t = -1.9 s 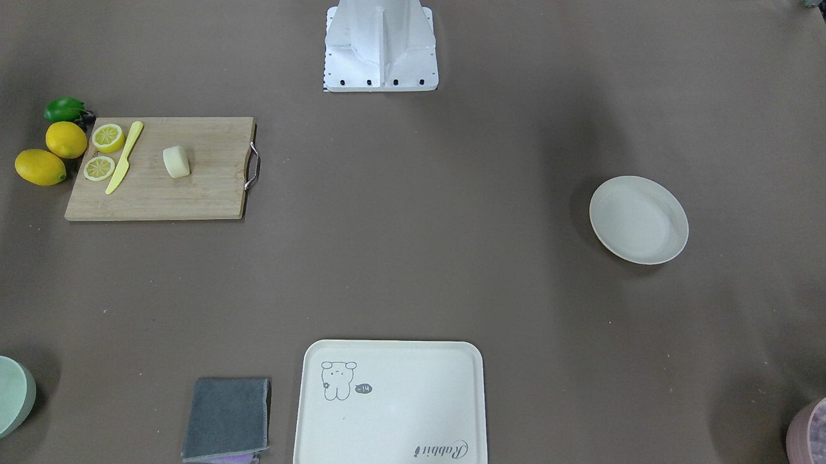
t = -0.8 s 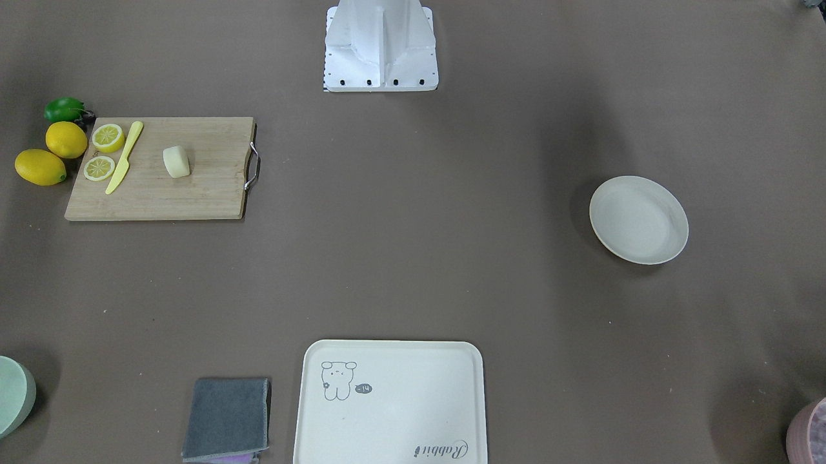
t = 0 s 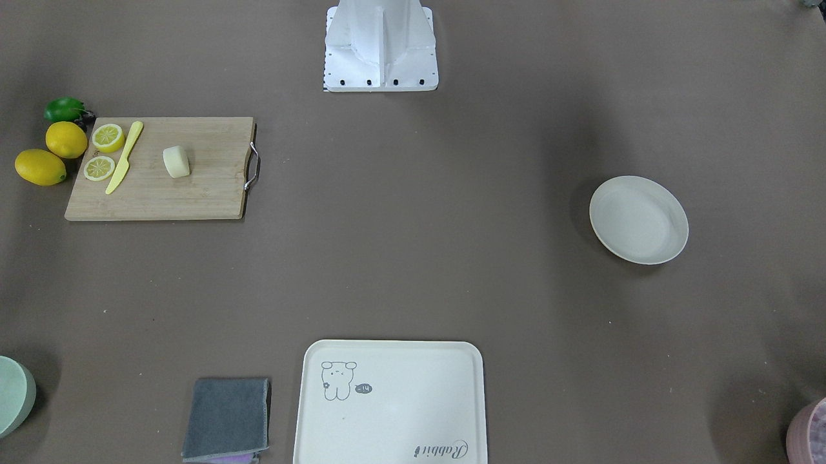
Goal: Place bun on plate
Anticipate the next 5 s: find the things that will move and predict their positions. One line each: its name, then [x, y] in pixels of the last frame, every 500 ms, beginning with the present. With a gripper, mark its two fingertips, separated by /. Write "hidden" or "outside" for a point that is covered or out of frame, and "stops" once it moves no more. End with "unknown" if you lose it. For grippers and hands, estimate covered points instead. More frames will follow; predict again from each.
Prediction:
round white plate: [639, 220] [639, 220] [639, 220] [639, 220] [639, 220] [639, 220] [639, 220] [639, 220] [629, 222] [600, 224] [491, 222]
robot's left gripper: outside outside outside outside/[819, 188] [785, 204]/[741, 195] [744, 221]/[707, 212] [716, 225]/[685, 216] [700, 225]/[677, 218] [677, 225]/[660, 220] [646, 227]/[644, 226] [535, 223]/[533, 223]
robot's right gripper: outside outside outside outside outside [60, 184]/[10, 186] [72, 185]/[23, 187] stops

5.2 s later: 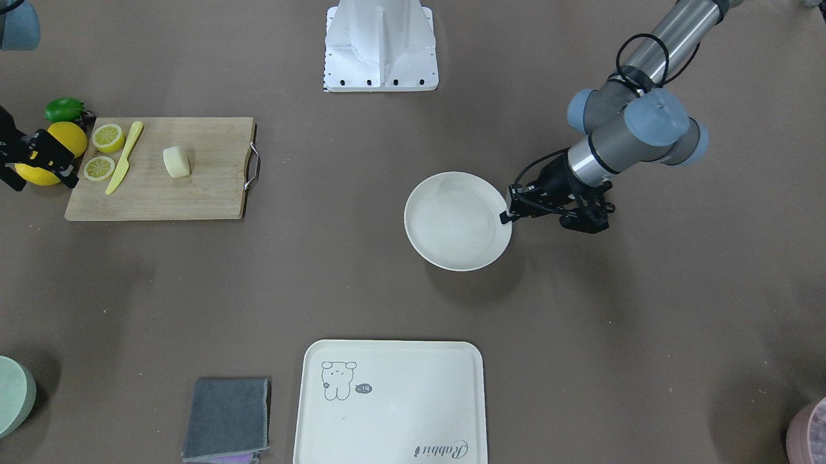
round white plate: [458, 222] [416, 214] [388, 209] stops
small pale bun: [177, 161] [177, 161] [177, 161] [177, 161] [177, 161] [177, 161] [177, 161] [177, 161] [179, 161] [181, 161] [198, 162]
robot's left gripper: [504, 220]/[502, 220] [441, 209]/[439, 209] [436, 204]/[429, 203] [479, 201]/[440, 194] [619, 208]/[568, 202] [798, 222]/[736, 211] outside/[767, 208] outside/[777, 209] stops
robot's right gripper: [74, 185]/[25, 187] [75, 185]/[26, 188] [83, 182]/[36, 184] [126, 177]/[81, 177] [180, 167]/[135, 168] [205, 150]/[161, 156] [194, 158]/[149, 167] [192, 160]/[149, 169] [192, 161]/[161, 168] [191, 163]/[174, 166] [196, 162]/[183, 165]

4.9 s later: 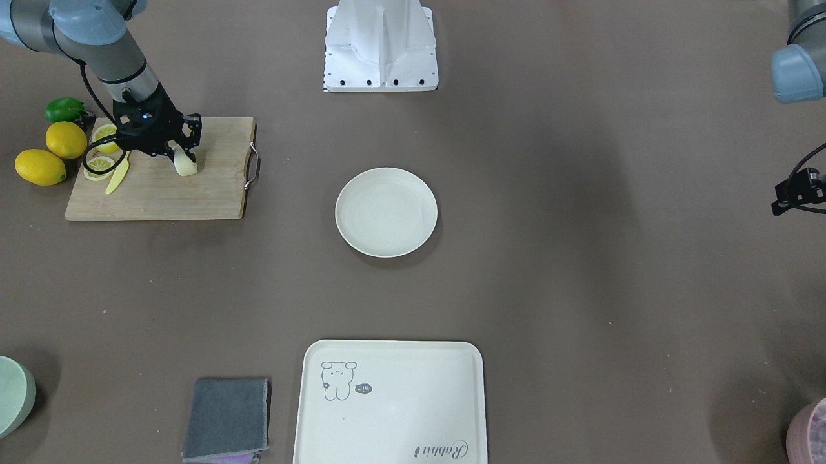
small pale bun: [183, 161] [240, 167] [312, 176] [391, 194] [395, 214] [399, 234] stops
robot's left gripper: outside/[776, 211] outside/[786, 208] outside/[793, 206] outside/[794, 206] outside/[794, 206] outside/[808, 202] outside outside stops
robot's right gripper: [193, 162]/[180, 165] [232, 170]/[218, 173] [322, 177]/[308, 178] [403, 193]/[388, 193] [410, 196]/[385, 196] [418, 197]/[372, 196] [372, 222]/[322, 221] [281, 248]/[226, 250] [112, 253]/[48, 258] outside outside

